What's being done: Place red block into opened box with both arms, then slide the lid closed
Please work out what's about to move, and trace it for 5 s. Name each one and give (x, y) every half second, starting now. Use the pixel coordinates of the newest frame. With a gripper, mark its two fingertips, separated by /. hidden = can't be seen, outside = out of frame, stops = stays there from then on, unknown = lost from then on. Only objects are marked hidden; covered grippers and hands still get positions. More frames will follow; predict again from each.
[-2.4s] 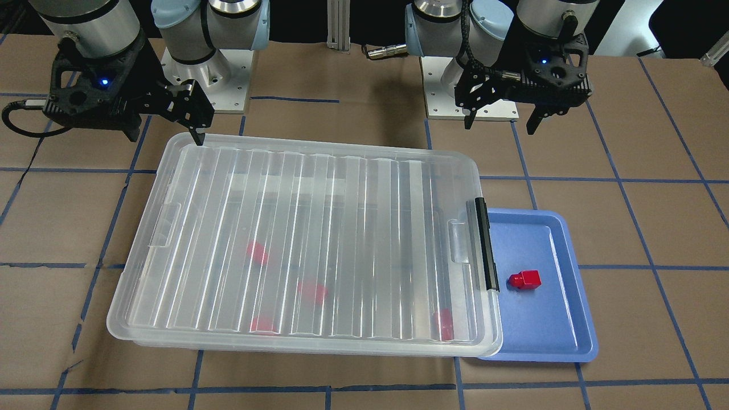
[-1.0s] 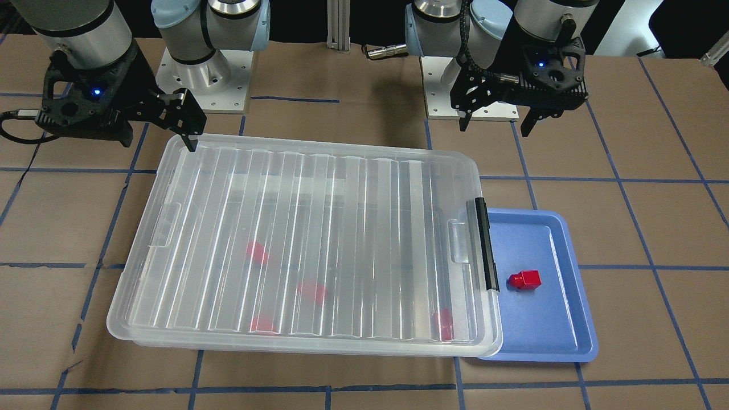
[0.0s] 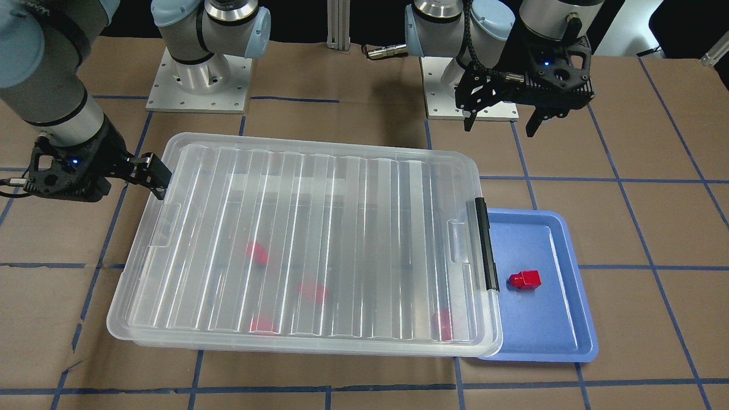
clear ribbed plastic lid: (310, 244) (307, 244) (304, 244) (287, 243) (262, 241) (242, 240) (223, 239) (198, 237) (188, 236) stops
robot's left gripper: (525, 133)/(469, 127) (525, 132)/(469, 126) (525, 132)/(469, 126) (522, 134)/(466, 127) (514, 140)/(460, 125) (508, 149)/(460, 122) (526, 169)/(486, 133) (566, 216)/(534, 174) (570, 271)/(546, 227) (550, 295)/(534, 252) (537, 296)/(523, 256)
robot's right gripper: (160, 194)/(109, 190) (165, 198)/(116, 194) (161, 198)/(112, 194) (141, 199)/(92, 195) (116, 196)/(66, 194) (97, 193)/(47, 192) (73, 188)/(22, 187) (54, 181)/(2, 180) (46, 178)/outside (40, 171)/outside (36, 160)/outside

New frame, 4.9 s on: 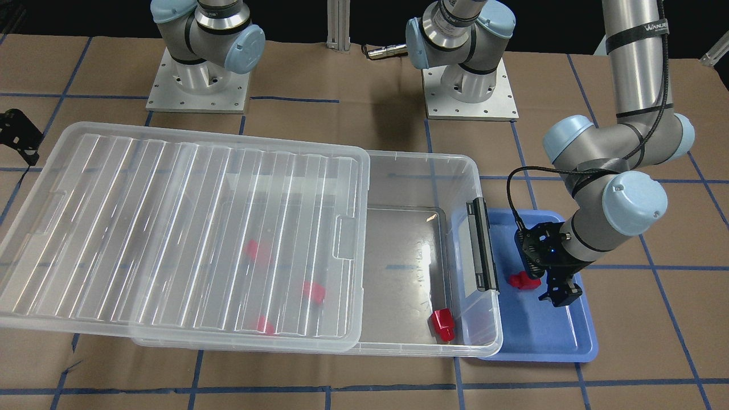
red block: (525, 279) (525, 279) (531, 276) (540, 272) (532, 266) (486, 256) (441, 246) (422, 248) (419, 257) (416, 265) (414, 271)
robot's left gripper: (541, 296)/(526, 256) (530, 295)/(518, 257) (527, 292)/(520, 268) (538, 288)/(534, 273) (548, 265)/(543, 249) (502, 235)/(498, 218) (439, 240)/(436, 223) (422, 260)/(420, 244) (423, 265)/(420, 250) (419, 272)/(417, 257) (415, 277)/(413, 263)
robot's right gripper: (33, 162)/outside (59, 152)/outside (126, 146)/(62, 133) (181, 144)/(121, 135) (193, 142)/(136, 133) (200, 142)/(143, 135) (200, 143)/(143, 135) (200, 143)/(142, 135) (199, 143)/(142, 135) (198, 142)/(141, 134) (193, 144)/(135, 135)

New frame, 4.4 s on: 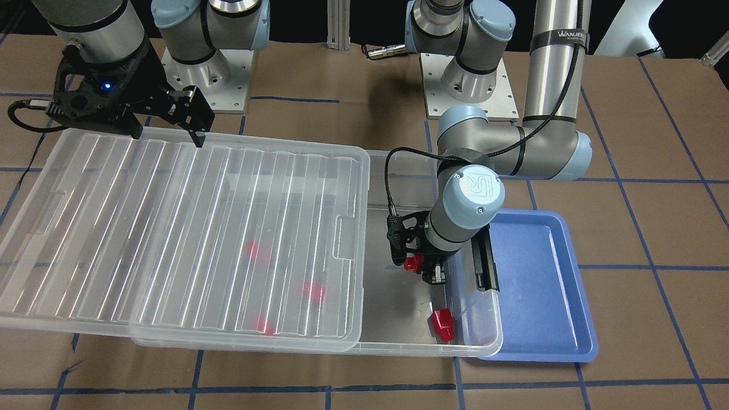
robot's left gripper: (420, 269)/(418, 254) (417, 275)/(414, 261) (415, 283)/(412, 264) (420, 286)/(413, 247) (432, 252)/(423, 209) (447, 204)/(431, 158) (475, 178)/(433, 143) (501, 159)/(444, 142) (517, 148)/(460, 140) (528, 140)/(470, 133) (529, 142)/(472, 134)
robot's right gripper: (199, 142)/(142, 134) (194, 144)/(137, 135) (191, 144)/(133, 135) (190, 144)/(133, 135) (181, 144)/(123, 135) (147, 148)/(87, 140) (74, 151)/(12, 148) (18, 161)/outside outside (7, 180)/outside (20, 181)/outside

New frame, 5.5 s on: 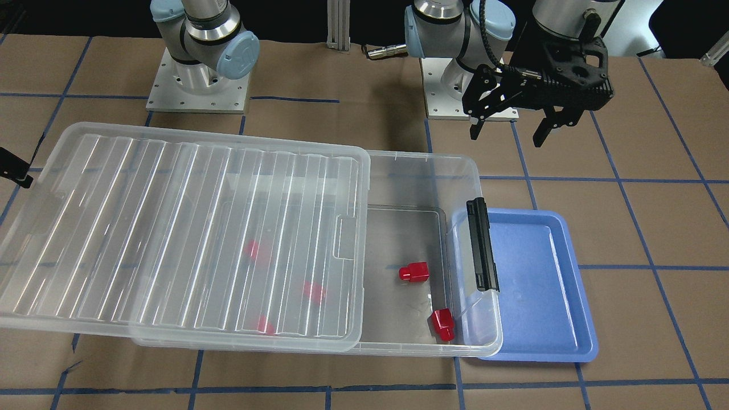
clear ribbed plastic lid: (188, 237) (200, 238) (215, 238) (236, 240) (258, 241) (277, 242) (296, 243) (306, 244) stops
robot's right gripper: (33, 183)/outside (50, 180)/(6, 174) (62, 181)/(18, 175) (81, 182)/(39, 176) (103, 186)/(60, 180) (120, 187)/(76, 183) (136, 189)/(92, 185) (150, 190)/(106, 187) (127, 190)/(78, 186) (131, 179)/(74, 174) (169, 160)/(108, 155)

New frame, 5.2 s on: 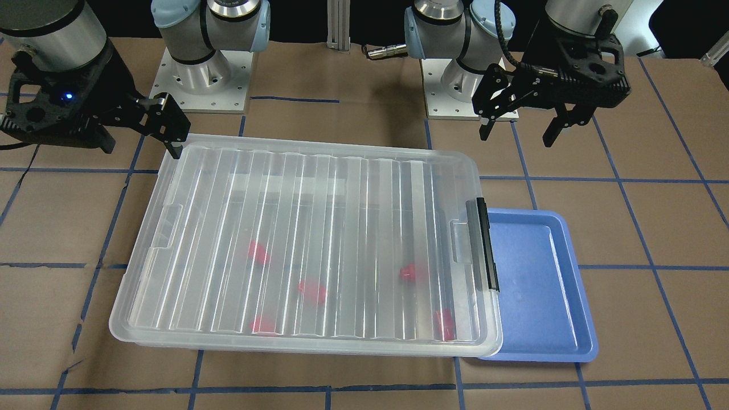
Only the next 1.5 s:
robot's right gripper: (177, 154)/(115, 148) (200, 144)/(139, 137) (188, 146)/(126, 137) (186, 146)/(124, 138)

